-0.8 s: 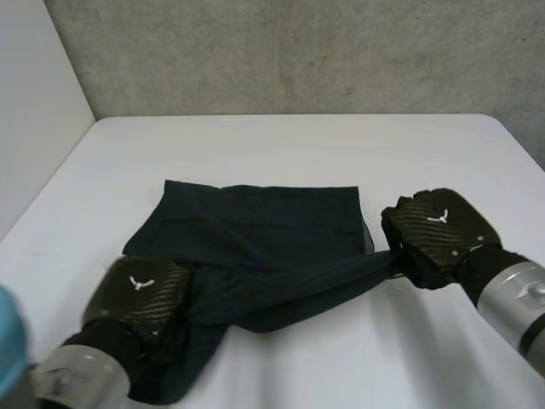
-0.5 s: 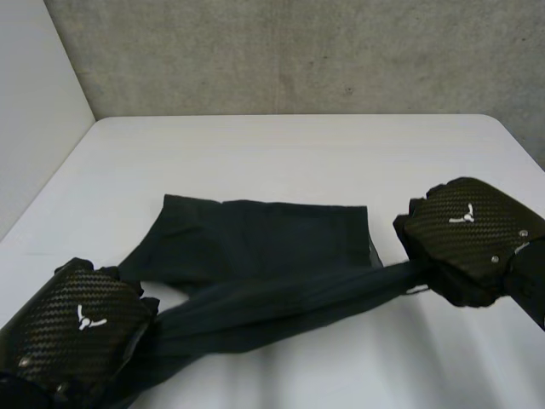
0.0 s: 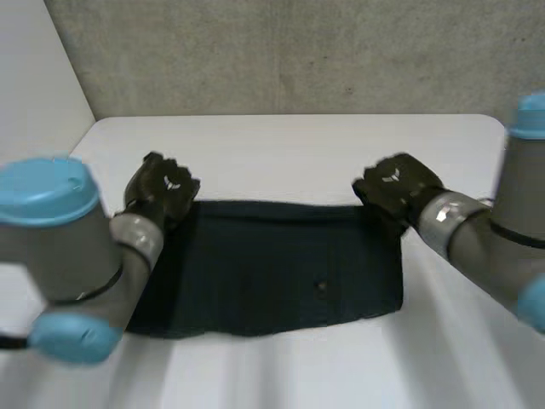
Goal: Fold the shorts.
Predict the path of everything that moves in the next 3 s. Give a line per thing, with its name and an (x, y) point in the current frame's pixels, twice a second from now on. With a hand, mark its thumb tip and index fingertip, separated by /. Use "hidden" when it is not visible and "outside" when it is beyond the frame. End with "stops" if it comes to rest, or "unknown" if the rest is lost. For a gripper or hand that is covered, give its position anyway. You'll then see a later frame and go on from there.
dark green shorts: (267, 266) (274, 254) (274, 254) (282, 259) (284, 263) (265, 285) (260, 291)
left robot hand: (186, 211)/(192, 193) (208, 194)/(225, 159) (188, 236)/(210, 182) (178, 258)/(204, 195) (181, 266)/(200, 189) (162, 220)/(166, 130) (203, 290)/(211, 212)
right robot hand: (371, 216)/(361, 198) (351, 186)/(338, 153) (369, 276)/(348, 223) (401, 291)/(382, 249) (303, 273)/(289, 251) (251, 281)/(208, 226) (305, 301)/(271, 236)

